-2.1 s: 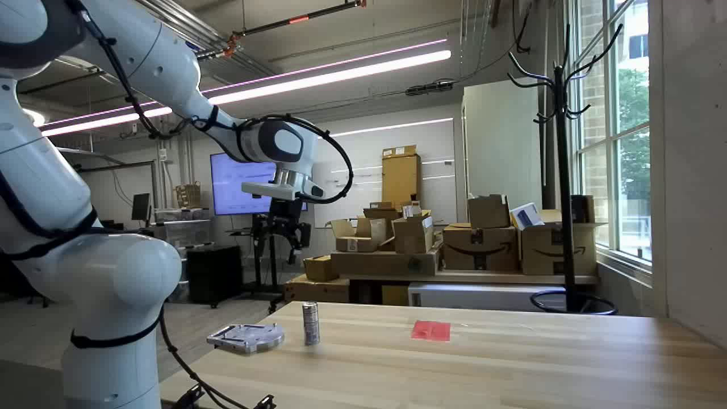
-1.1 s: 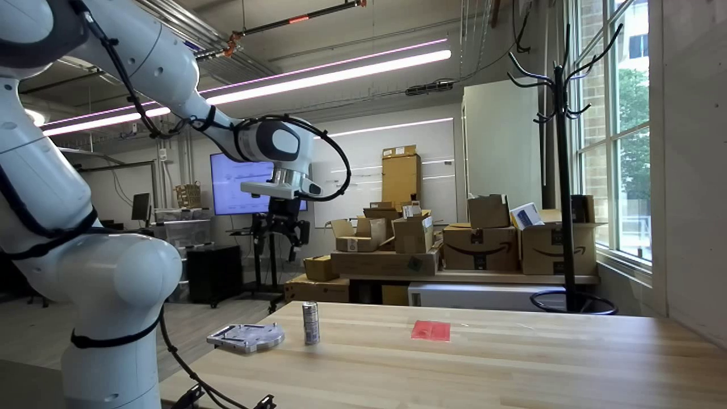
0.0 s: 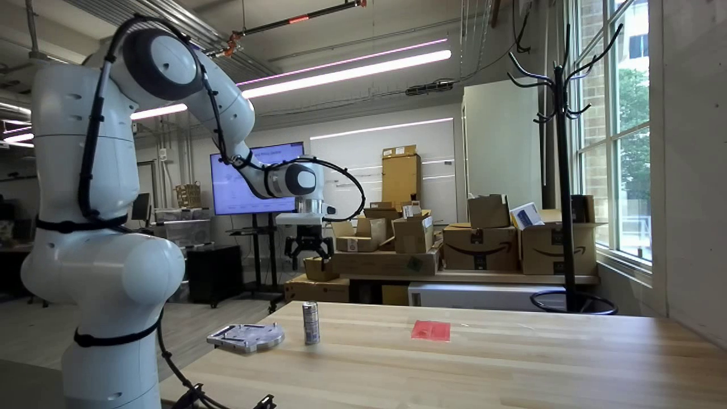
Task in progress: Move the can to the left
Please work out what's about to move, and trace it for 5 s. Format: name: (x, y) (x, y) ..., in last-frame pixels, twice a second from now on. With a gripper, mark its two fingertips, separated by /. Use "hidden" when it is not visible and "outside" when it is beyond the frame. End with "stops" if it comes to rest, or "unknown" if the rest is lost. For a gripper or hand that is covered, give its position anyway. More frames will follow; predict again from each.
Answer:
gripper: (323, 271)/(296, 271) (327, 278)/(302, 279) (329, 290)/(304, 291) (328, 298)/(304, 298) (326, 304)/(302, 304) (324, 306)/(299, 306) (321, 312)/(296, 311) (320, 311)/(295, 310) (321, 316)/(296, 315) stops

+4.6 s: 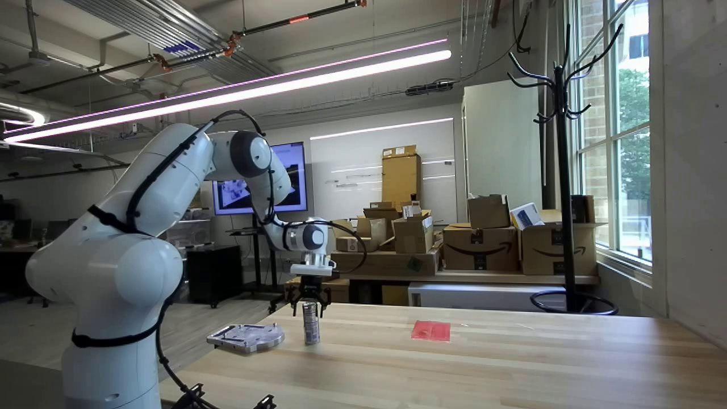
slim silver can: (311, 324) (310, 324) (308, 317) (290, 309) (267, 309) (248, 312) (240, 316) (247, 317) stops
gripper: (321, 317)/(296, 317) (318, 320)/(301, 320) (317, 317)/(301, 317) (301, 302)/(285, 303) (269, 307)/(252, 310) (244, 309)/(227, 312) (248, 309)/(232, 312) (256, 311)/(240, 314) (265, 309)/(240, 313) (257, 290)/(232, 295) (284, 258)/(259, 263)

